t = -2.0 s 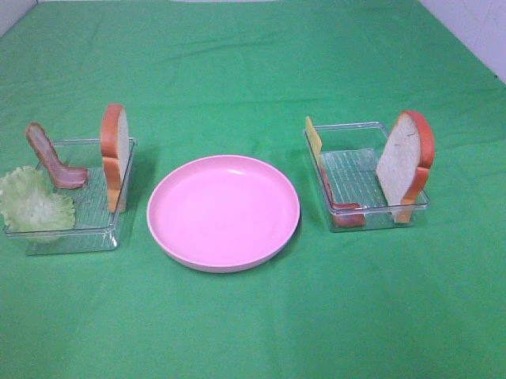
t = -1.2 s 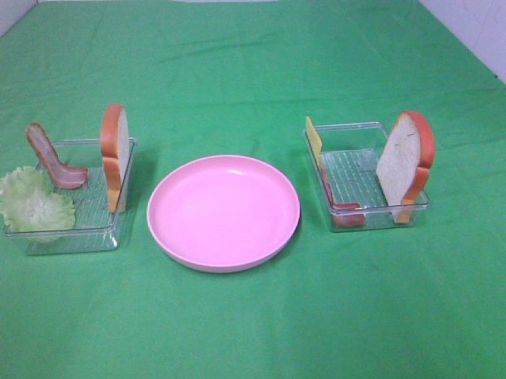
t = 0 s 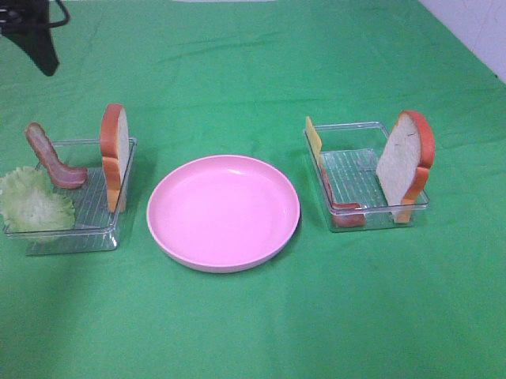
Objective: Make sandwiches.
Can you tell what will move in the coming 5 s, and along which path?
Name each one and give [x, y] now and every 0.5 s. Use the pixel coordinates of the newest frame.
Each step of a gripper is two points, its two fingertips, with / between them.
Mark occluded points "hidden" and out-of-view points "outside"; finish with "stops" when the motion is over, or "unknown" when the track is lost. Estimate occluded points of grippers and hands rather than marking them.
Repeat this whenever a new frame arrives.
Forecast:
bread slice: [115, 158] [115, 158] [115, 158] [115, 158] [108, 162] [106, 163] [94, 147] [121, 93] [185, 133] [219, 163] [235, 177]
left gripper: [0, 73]/[51, 75] [50, 107]/[129, 110] [60, 130]/[138, 136] [76, 141]/[149, 147] [91, 144]/[120, 148] [91, 144]/[114, 148] [80, 125]/[103, 129] [101, 75]/[125, 75] [163, 126]/[183, 116] [197, 160]/[215, 147] [212, 172]/[232, 160]

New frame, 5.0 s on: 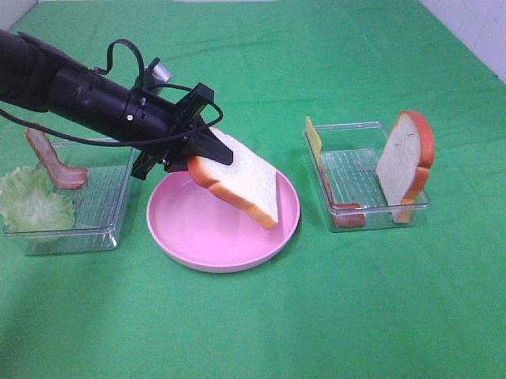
bread slice: [235, 177] [234, 184] [234, 192] [228, 196] [222, 200] [218, 211] stops
left gripper: [212, 172]/[232, 160] [210, 178]/[229, 167] [211, 187]/[230, 175] [195, 190]/[228, 172] [179, 193]/[227, 168] [130, 178]/[183, 165] [16, 173]/[61, 175] outside [0, 190]/[38, 195] [0, 198]/[43, 203] [1, 196]/[30, 201]

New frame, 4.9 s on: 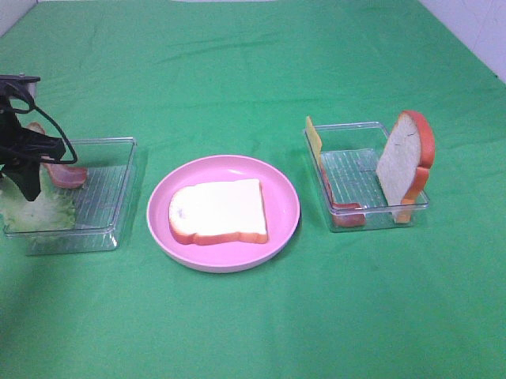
green lettuce leaf: [35, 204] [37, 201] [53, 149] [140, 124] [236, 149] [261, 179] [253, 193] [238, 200] [230, 204] [226, 207] [225, 208]
left gripper: [0, 196]/[32, 201] [9, 197]/[17, 202] [30, 138]/[35, 144] [126, 111]/[126, 117] [229, 136]/[226, 143] [255, 165]/[251, 173] [242, 179]/[238, 186] [219, 186]/[215, 192] [202, 190]/[214, 193] [135, 163]/[193, 174] [84, 147]/[158, 158]

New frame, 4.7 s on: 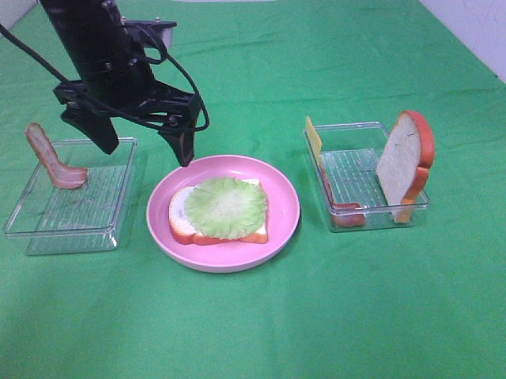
bacon strip: [53, 160] [53, 160] [53, 160] [53, 160] [53, 160] [53, 160] [53, 160] [53, 160] [55, 156] [71, 129] [142, 91]
left gripper: [110, 152]/[185, 166] [72, 144]/[145, 153] [33, 136]/[104, 141] [12, 132]/[81, 133] [17, 140]/[82, 141] [20, 147]/[77, 148] [22, 148]/[70, 148] [23, 148]/[62, 148] [37, 141]/[49, 141] [51, 108]/[58, 109] [124, 71]/[132, 72]

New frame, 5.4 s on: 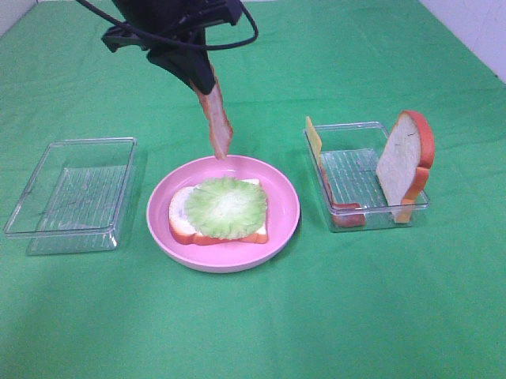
bacon strip: [213, 111] [259, 169] [259, 189] [243, 196] [236, 199] [224, 199] stops
left gripper: [200, 92]/[209, 93] [253, 148]/[259, 150] [255, 170]/[261, 172] [224, 169]/[230, 171] [218, 175]/[227, 178] [203, 167]/[228, 173] [170, 136]/[228, 152] [39, 66]/[109, 81] [0, 44]/[16, 52] outside outside

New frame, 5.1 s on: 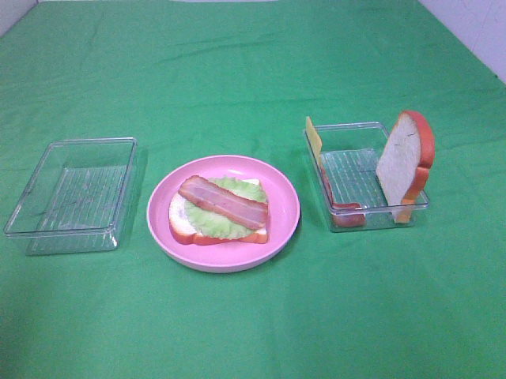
right gripper: outside outside outside outside outside outside outside outside [412, 86]/[464, 88] [312, 134]/[388, 133] [291, 157]/[362, 154]

